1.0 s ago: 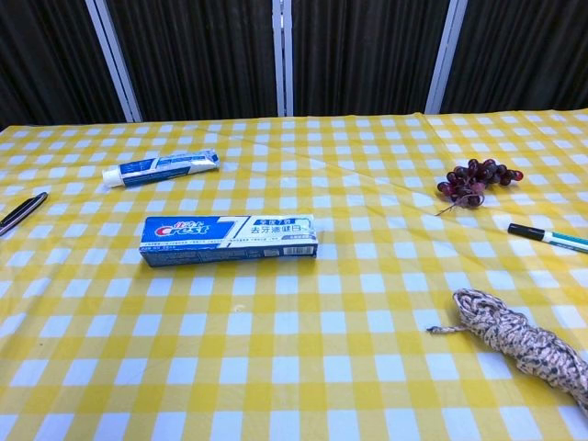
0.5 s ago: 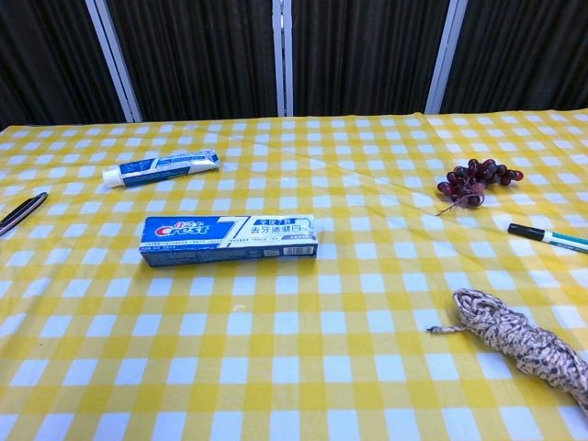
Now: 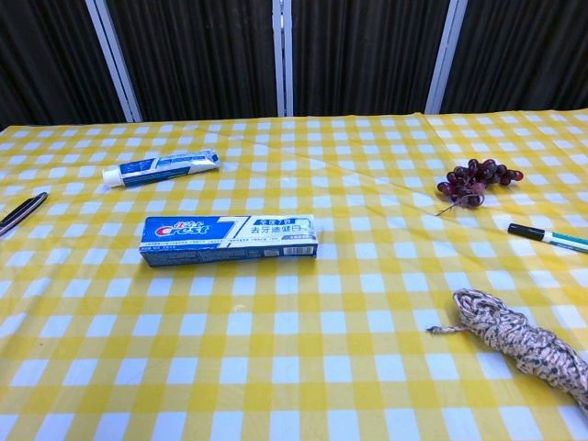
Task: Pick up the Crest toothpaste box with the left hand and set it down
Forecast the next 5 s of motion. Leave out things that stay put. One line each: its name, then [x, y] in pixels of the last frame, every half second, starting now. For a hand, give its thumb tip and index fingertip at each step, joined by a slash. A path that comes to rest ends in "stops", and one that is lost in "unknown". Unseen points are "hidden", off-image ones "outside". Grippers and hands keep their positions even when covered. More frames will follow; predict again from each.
Crest toothpaste box: [229, 240] [229, 240] [229, 240] [229, 240] [227, 238] [211, 201] [149, 117] [136, 63] [127, 39] [138, 81] [180, 194]
blue and white toothpaste tube: hidden hidden hidden hidden hidden hidden hidden [179, 85] [240, 170] [262, 205] [262, 205]
left robot hand: outside [20, 209]/[70, 107] [120, 238]/[164, 159] [183, 263]/[216, 201] [196, 259]/[219, 214] [182, 221]/[200, 175] [119, 136]/[141, 87] [83, 67]/[127, 22] [71, 41]/[114, 6] [79, 72]/[121, 30] [106, 168]/[150, 96]

